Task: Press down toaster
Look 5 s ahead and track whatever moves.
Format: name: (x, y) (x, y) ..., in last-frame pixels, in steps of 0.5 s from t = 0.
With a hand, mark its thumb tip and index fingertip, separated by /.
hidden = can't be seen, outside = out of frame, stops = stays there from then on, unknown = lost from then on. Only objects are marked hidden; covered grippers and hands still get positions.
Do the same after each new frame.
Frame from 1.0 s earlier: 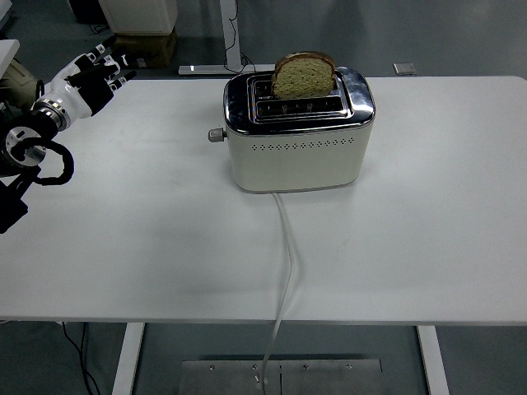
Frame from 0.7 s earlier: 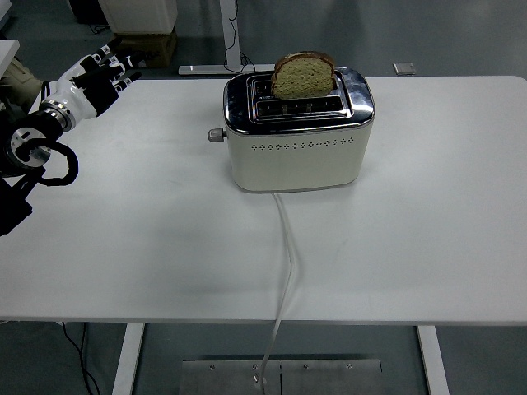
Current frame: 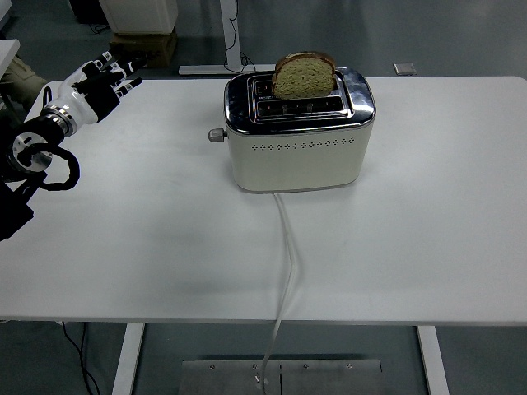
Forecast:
left robot hand: (146, 62)/(121, 46) (146, 63)/(121, 46) (146, 63)/(121, 46) (152, 61)/(129, 44) (172, 45)/(152, 26) (192, 79)/(182, 40) (177, 150)/(190, 95) (182, 174)/(208, 118) (176, 182)/(206, 126) (175, 183)/(203, 129) (180, 181)/(207, 128)

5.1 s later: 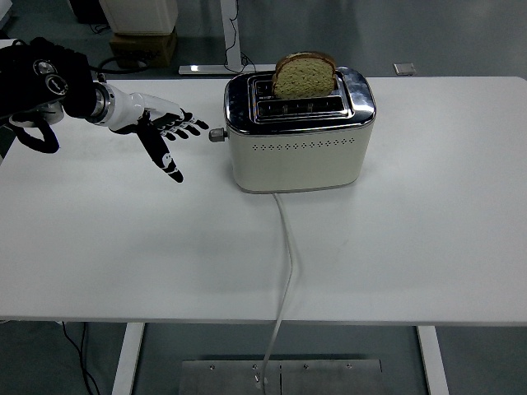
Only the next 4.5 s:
silver toaster lever: (217, 135) (217, 136) (217, 137) (218, 144) (219, 148) (220, 152) (219, 151) (217, 134) stops
slice of bread: (304, 81) (305, 81) (305, 83) (304, 91) (304, 96) (304, 100) (304, 95) (303, 79) (300, 80) (299, 80)
left robot hand: (181, 181)/(207, 128) (187, 185)/(215, 132) (191, 187)/(220, 135) (193, 194)/(219, 142) (193, 198)/(218, 147) (194, 202)/(218, 151) (192, 207)/(215, 156) (182, 207)/(203, 156) (162, 165)/(176, 111) (181, 66)/(183, 6)

